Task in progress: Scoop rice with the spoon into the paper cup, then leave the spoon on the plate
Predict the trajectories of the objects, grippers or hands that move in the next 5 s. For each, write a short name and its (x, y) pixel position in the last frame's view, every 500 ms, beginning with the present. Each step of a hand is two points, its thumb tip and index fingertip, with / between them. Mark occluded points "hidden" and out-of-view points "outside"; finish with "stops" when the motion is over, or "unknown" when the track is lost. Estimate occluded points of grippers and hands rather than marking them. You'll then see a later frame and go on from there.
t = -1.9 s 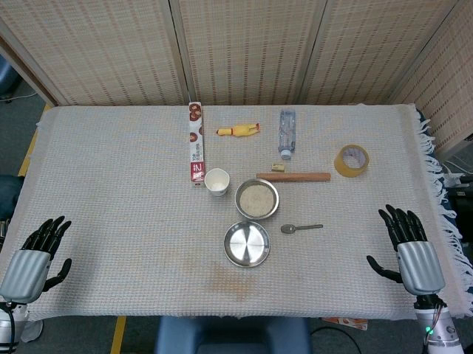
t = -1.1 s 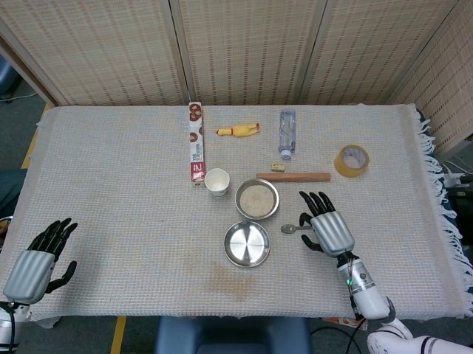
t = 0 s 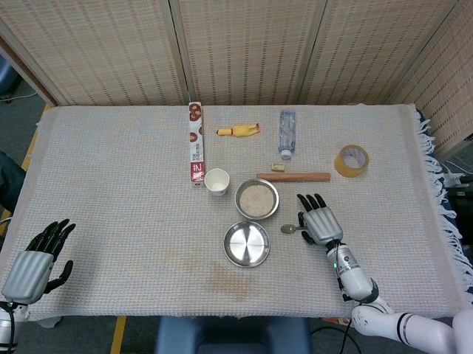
metal spoon: (299, 228) (299, 228) (299, 228) (300, 228) (301, 224) (302, 223) (303, 209) (296, 192) (271, 187) (268, 191) (266, 196)
right hand: (302, 232)/(301, 225) (302, 231)/(302, 225) (303, 231)/(302, 225) (304, 230)/(303, 225) (305, 227)/(304, 221) (305, 226)/(304, 220) (307, 212)/(306, 206) (300, 195)/(298, 189) (268, 190)/(263, 182) (268, 192)/(264, 185) (268, 197)/(263, 190)

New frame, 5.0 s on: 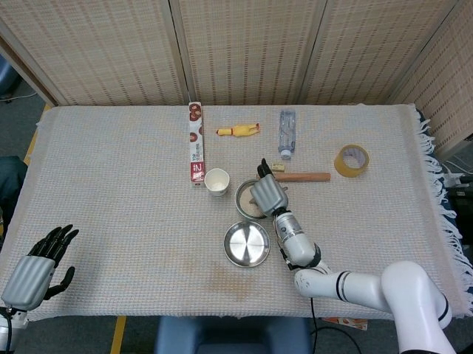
metal spoon: (266, 196) (267, 199) (270, 201) (272, 197) (264, 188) (244, 179) (236, 173) (234, 171) (227, 171) (224, 172) (230, 178)
left hand: (72, 267)/(78, 230) (72, 267)/(77, 230) (72, 267)/(78, 230) (73, 267)/(78, 230) (73, 267)/(78, 230) (71, 266)/(76, 229) (68, 265)/(72, 227) (65, 264)/(69, 227) stops
right hand: (268, 197)/(263, 190) (268, 201)/(265, 193) (273, 204)/(272, 198) (276, 200)/(275, 193) (267, 192)/(267, 186) (248, 183)/(248, 177) (239, 177)/(238, 170) (238, 174)/(236, 167) (230, 173)/(230, 166) (228, 173)/(228, 166) (235, 179)/(233, 173)

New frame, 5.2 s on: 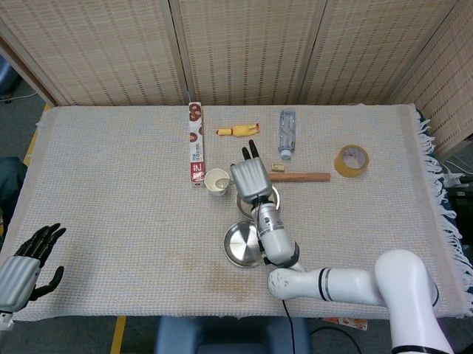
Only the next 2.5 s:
metal spoon: (234, 181) (243, 225) (239, 242) (242, 246) stops
left hand: (61, 267)/(66, 229) (67, 268)/(72, 230) (67, 270)/(72, 231) (68, 271)/(73, 233) (63, 269)/(65, 231) (55, 265)/(53, 227)
right hand: (239, 184)/(236, 177) (248, 228)/(245, 221) (246, 242)/(241, 236) (247, 246)/(239, 238) (291, 246)/(287, 221) (354, 243)/(362, 201)

